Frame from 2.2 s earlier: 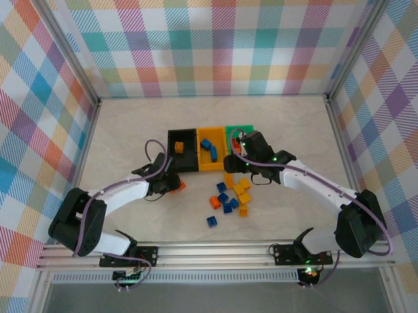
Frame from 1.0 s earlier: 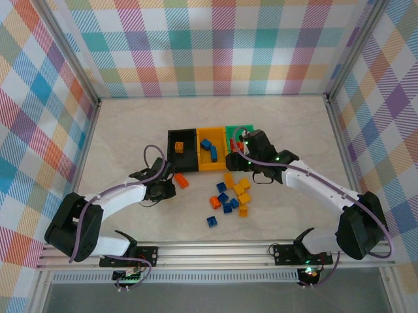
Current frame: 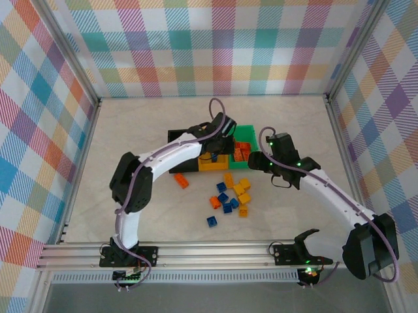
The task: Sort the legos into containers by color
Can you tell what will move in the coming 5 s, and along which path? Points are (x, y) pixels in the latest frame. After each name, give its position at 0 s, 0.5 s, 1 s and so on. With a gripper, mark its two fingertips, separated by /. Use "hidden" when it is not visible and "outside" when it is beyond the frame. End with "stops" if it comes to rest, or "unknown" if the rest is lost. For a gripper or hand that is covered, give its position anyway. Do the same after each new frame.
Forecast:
orange brick: (215, 202) (215, 202) (215, 202) (215, 202) (214, 203) (207, 206) (200, 209) (192, 213) hidden hidden hidden
square blue brick: (223, 198) (223, 198) (223, 198) hidden hidden hidden hidden hidden hidden (208, 137) (208, 137)
robot's left gripper: (228, 148)/(231, 148) (230, 142)/(244, 142) (197, 162)/(220, 163) (163, 187)/(186, 184) (159, 190)/(182, 185) (158, 190)/(181, 185) (160, 191)/(182, 186) (162, 196)/(184, 192) (172, 199)/(194, 199) (198, 216)/(215, 226) (205, 222)/(217, 231)
robot's right gripper: (252, 160)/(267, 162) (253, 161)/(268, 164) (237, 180)/(252, 179) (218, 201)/(228, 197) (219, 199)/(228, 194) (219, 201)/(227, 197) (215, 182)/(220, 180) (205, 145)/(215, 143) (213, 152)/(226, 150) (230, 173)/(244, 171) (238, 167)/(253, 167)

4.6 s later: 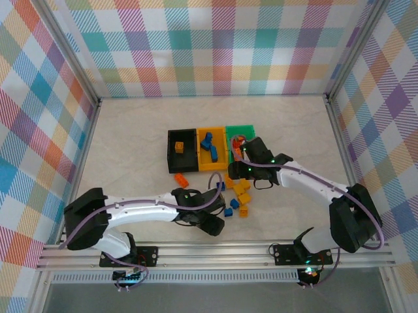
square blue brick: (208, 137) (208, 137) (208, 137) (208, 137) hidden hidden hidden (217, 142) (217, 142) (217, 142) hidden
yellow brick: (244, 198) (244, 198) (244, 198) (244, 198) (244, 198) (244, 198) (244, 198) (244, 198) (244, 198) hidden (193, 158)
robot's left gripper: (202, 217)/(217, 227) (205, 221)/(217, 230) (206, 219)/(215, 227) (210, 218)/(216, 223) (204, 187)/(211, 190) (211, 148)/(218, 149) (208, 143)/(230, 145) (195, 170)/(217, 173) (179, 183)/(202, 184) (171, 182)/(195, 182) (154, 193)/(178, 190)
robot's right gripper: (232, 171)/(247, 171) (239, 167)/(254, 167) (241, 167)/(256, 167) (241, 166)/(256, 167) (242, 167)/(257, 167) (242, 168)/(257, 168) (241, 175)/(255, 175) (238, 197)/(253, 194) (237, 199)/(248, 197) (240, 196)/(249, 194) (200, 162)/(208, 160)

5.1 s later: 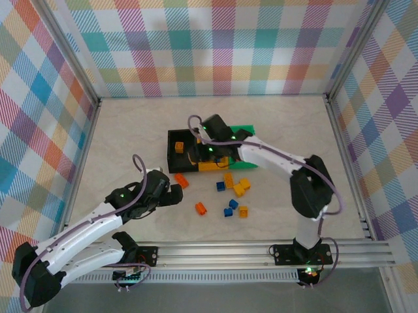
dark blue square brick: (221, 186) (221, 186) (221, 186) hidden hidden (220, 187) (213, 191) (207, 194) (203, 195) stops
yellow brick: (193, 158) (185, 160) (181, 161) stops
long yellow brick: (229, 180) (229, 180) (229, 180) (229, 180) hidden hidden hidden (216, 190) (213, 190) (212, 189) (185, 158)
robot's left gripper: (153, 194)/(177, 191) (152, 195)/(176, 192) (173, 192)/(196, 193) (224, 190)/(237, 195) (223, 179)/(236, 183) (220, 177)/(231, 179) (212, 184)/(219, 185) (205, 184)/(219, 187) (207, 186)/(218, 188) (211, 185)/(218, 186) (182, 153)/(189, 152)
robot's right gripper: (193, 156)/(200, 154) (179, 144)/(191, 141) (209, 151)/(222, 149) (246, 166)/(259, 167) (252, 167)/(265, 168) stops

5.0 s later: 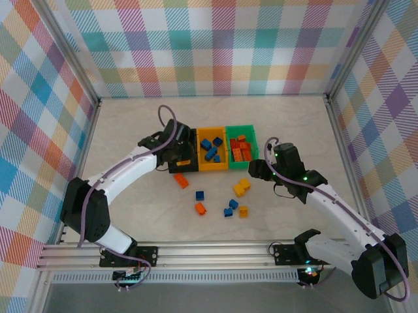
long yellow brick: (185, 158) (187, 152) (188, 149) stops
square yellow brick: (245, 184) (245, 184) (245, 184) (245, 184) (246, 185) (249, 185) (252, 186) (217, 168) (187, 156) (177, 155) (177, 155)
robot's left gripper: (183, 153)/(189, 152) (186, 142)/(194, 140) (180, 138)/(202, 133) (175, 177)/(197, 173) (173, 182)/(194, 177) (173, 182)/(194, 178) (171, 183)/(193, 179) (159, 190)/(181, 186) (155, 195)/(177, 190) (160, 196)/(182, 193) (187, 211)/(207, 215)
robot's right gripper: (251, 166)/(264, 167) (250, 167)/(264, 168) (247, 172)/(261, 173) (239, 186)/(253, 186) (237, 179)/(251, 179) (247, 183)/(258, 183) (249, 183)/(255, 183) (215, 158)/(221, 157) (179, 143)/(186, 141) (185, 148)/(198, 145) (215, 160)/(228, 158)

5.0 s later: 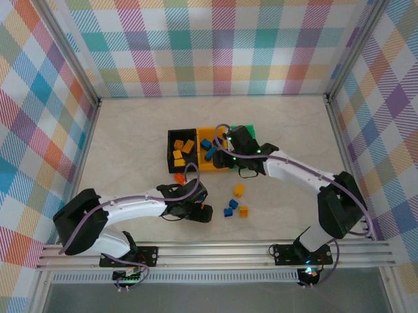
robot's left gripper: (187, 211)/(207, 215) (189, 210)/(201, 213) (191, 208)/(201, 211) (190, 200)/(207, 205) (195, 200)/(204, 202) (194, 204)/(208, 208) (196, 207)/(202, 209) (221, 156)/(228, 157) (231, 138)/(243, 139) (214, 152)/(232, 154) (222, 184)/(240, 190)
robot's right gripper: (215, 160)/(229, 158) (224, 161)/(237, 159) (226, 161)/(240, 160) (229, 160)/(243, 160) (233, 159)/(247, 158) (237, 160)/(250, 160) (238, 160)/(252, 161) (243, 164)/(257, 165) (245, 166)/(259, 167) (246, 168)/(260, 169) (252, 167)/(267, 168)

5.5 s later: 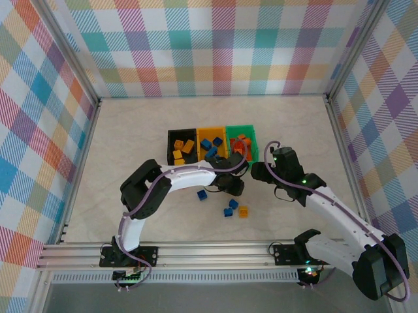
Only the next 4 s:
robot's left gripper: (231, 188)/(238, 191) (215, 175)/(221, 176) (182, 150)/(189, 149) (180, 146)/(202, 142) (162, 180)/(185, 176) (145, 198)/(167, 190) (146, 197)/(167, 189) (147, 198)/(168, 190) (145, 194)/(167, 185)
robot's right gripper: (255, 168)/(270, 170) (253, 169)/(267, 171) (249, 172)/(263, 173) (241, 180)/(254, 180) (208, 199)/(221, 193) (194, 195)/(206, 189) (200, 194)/(206, 191) (209, 150)/(216, 149) (201, 155)/(214, 152)

